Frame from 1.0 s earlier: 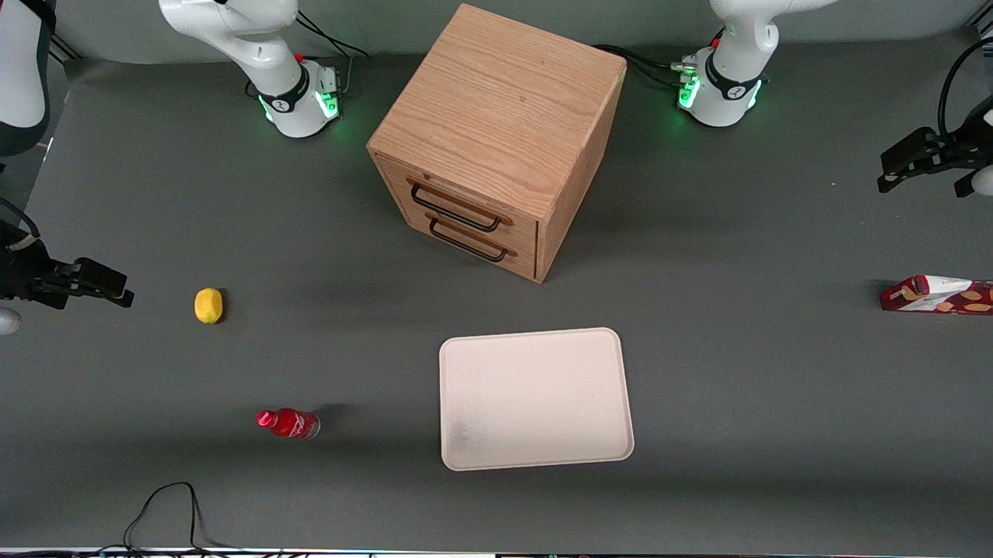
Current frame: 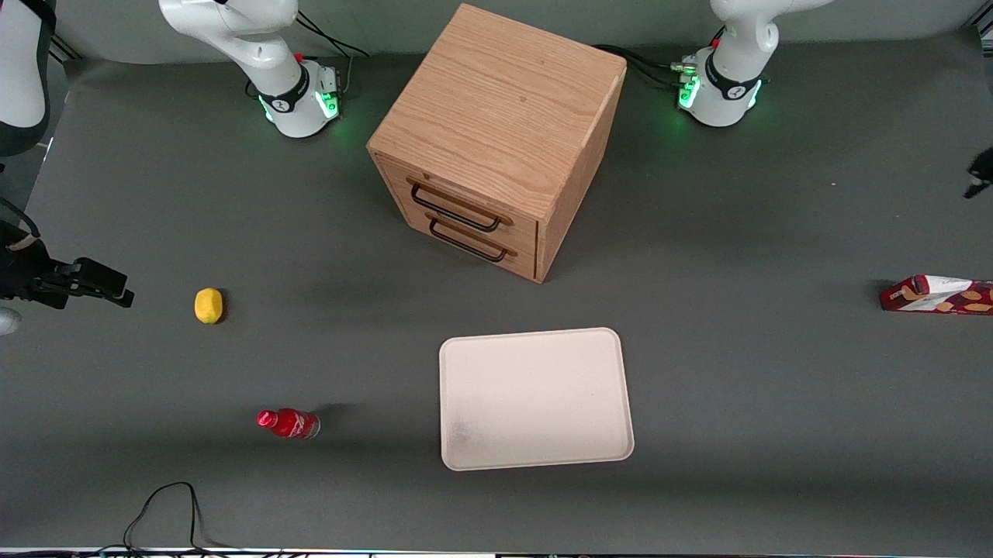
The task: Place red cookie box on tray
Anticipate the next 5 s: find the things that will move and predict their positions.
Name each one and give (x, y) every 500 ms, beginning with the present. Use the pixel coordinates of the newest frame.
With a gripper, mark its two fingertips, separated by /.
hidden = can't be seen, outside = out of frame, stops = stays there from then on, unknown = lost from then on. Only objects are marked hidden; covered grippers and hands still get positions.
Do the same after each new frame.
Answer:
red cookie box: (940, 295) (940, 295) (940, 295) (940, 295) (937, 296) (936, 304) (904, 294) (872, 285) (840, 275) (733, 322) (621, 373)
gripper: (975, 195)/outside outside outside (982, 273)/outside (958, 290)/(964, 311) (961, 300)/(962, 304) (973, 294)/(975, 297) (966, 275)/(970, 278) (835, 275)/(840, 276) (682, 325)/(686, 325) (619, 376)/(623, 375)

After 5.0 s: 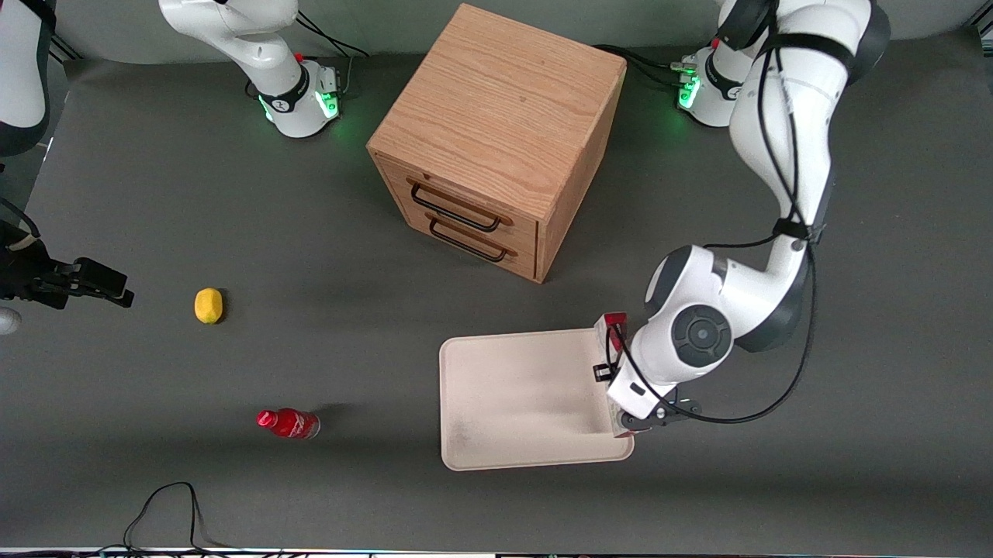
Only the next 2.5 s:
gripper: (618, 376)/(622, 375) (606, 383)/(610, 383) (608, 385)/(617, 384) (599, 394)/(640, 388) (684, 373)/(736, 368) (825, 255)/(892, 252)

